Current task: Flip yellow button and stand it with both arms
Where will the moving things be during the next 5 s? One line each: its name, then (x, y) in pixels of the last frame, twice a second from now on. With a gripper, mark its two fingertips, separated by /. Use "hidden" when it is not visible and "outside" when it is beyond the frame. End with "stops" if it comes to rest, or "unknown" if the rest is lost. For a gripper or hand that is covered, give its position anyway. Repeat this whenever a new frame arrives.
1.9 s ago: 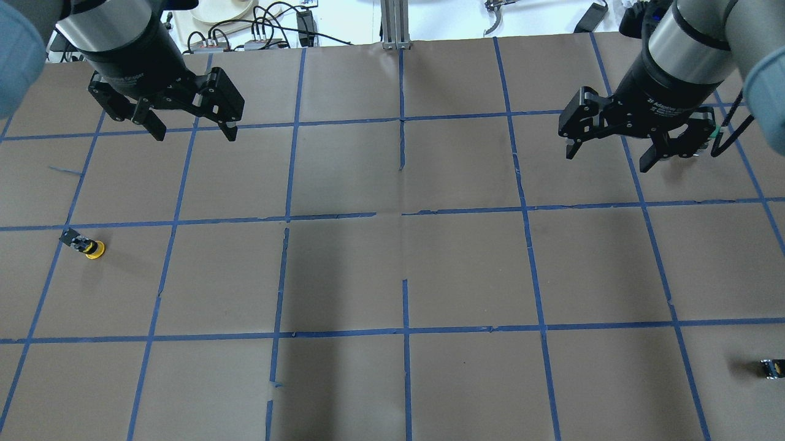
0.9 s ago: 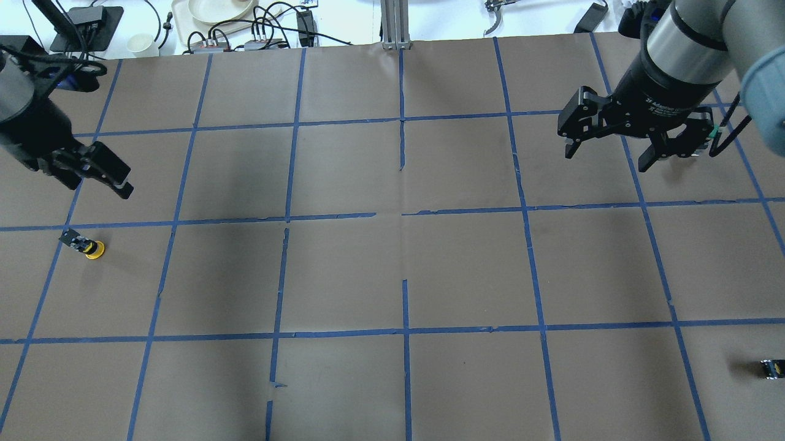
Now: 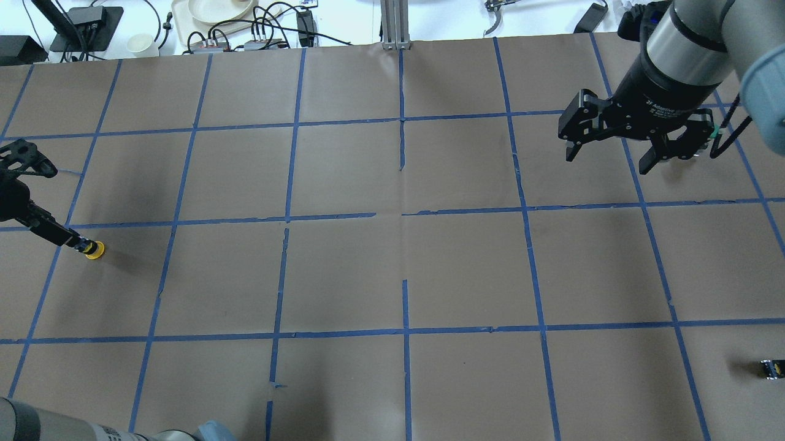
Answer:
yellow push button: (83, 245) (83, 245) (83, 245) (83, 245) (93, 238) (162, 225) (233, 206) (322, 153) (376, 85) (382, 72) (389, 60)
robot's left gripper: (44, 217)/(72, 240) (62, 220)/(86, 244) (67, 225)/(89, 247) (71, 228)/(87, 245) (71, 225)/(81, 236) (116, 209)/(127, 220) (220, 200)/(231, 203) (311, 154)/(321, 144) (371, 87)/(376, 64) (386, 60)/(387, 33) (387, 61)/(387, 34)
robot's right gripper: (572, 157)/(639, 169) (577, 168)/(645, 182) (576, 172)/(646, 187) (566, 167)/(635, 185) (557, 166)/(624, 184) (560, 153)/(628, 170) (564, 141)/(633, 157) (533, 117)/(591, 148) (493, 36)/(521, 100) outside/(485, 59) outside/(449, 71)

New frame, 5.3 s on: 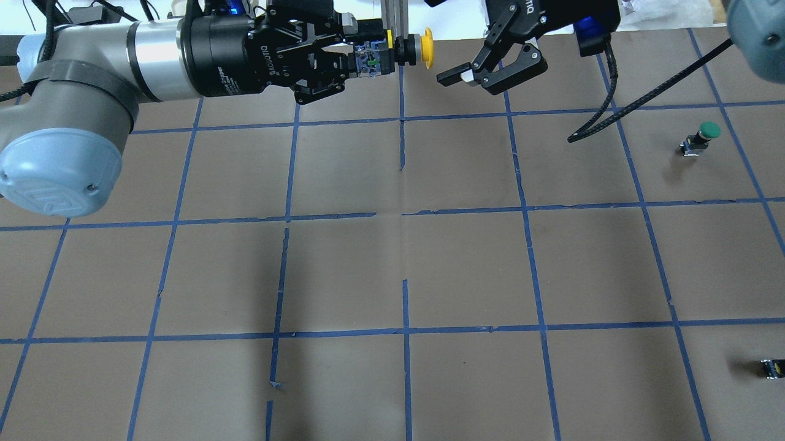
yellow push button: (392, 53) (392, 53) (392, 53) (392, 53) (395, 50) (432, 38) (495, 79) (560, 143) (629, 175) (692, 202) (729, 212)
robot's left gripper: (387, 61)/(387, 33) (386, 60)/(386, 32) (386, 60)/(387, 33) (386, 60)/(387, 33) (386, 61)/(386, 32) (376, 77)/(379, 25) (350, 122)/(370, 86) (291, 142)/(326, 120) (196, 146)/(246, 138) (148, 151)/(205, 150) (171, 146)/(226, 144)
robot's right gripper: (425, 7)/(438, 80) (414, 11)/(427, 85) (411, 12)/(423, 83) (408, 42)/(414, 82) (411, 44)/(415, 77) (437, 36)/(441, 68) (516, 48)/(523, 78) (561, 124)/(581, 141) (614, 165)/(636, 167) (691, 192)/(705, 181) (726, 209)/(733, 194)

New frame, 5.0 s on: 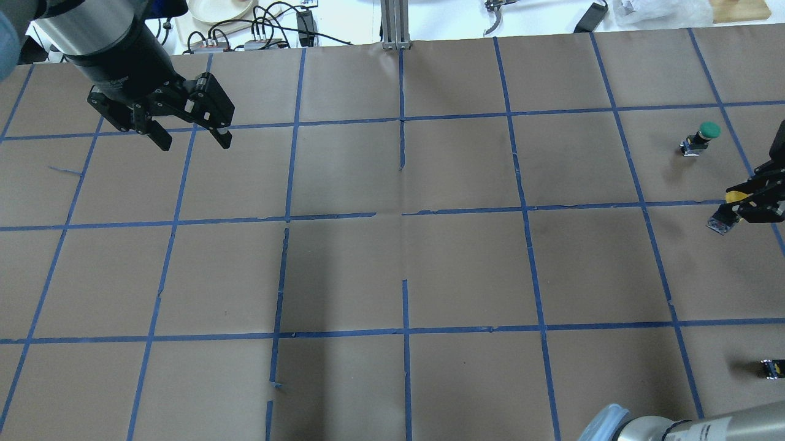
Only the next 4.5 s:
robot's right gripper: (725, 209)/(733, 194) (733, 217)/(737, 200) (743, 224)/(746, 205) (734, 228)/(740, 195) (751, 227)/(763, 189) (766, 206)/outside (726, 185)/outside (701, 172)/(772, 193) (625, 171)/(699, 189) (573, 188)/(645, 200)

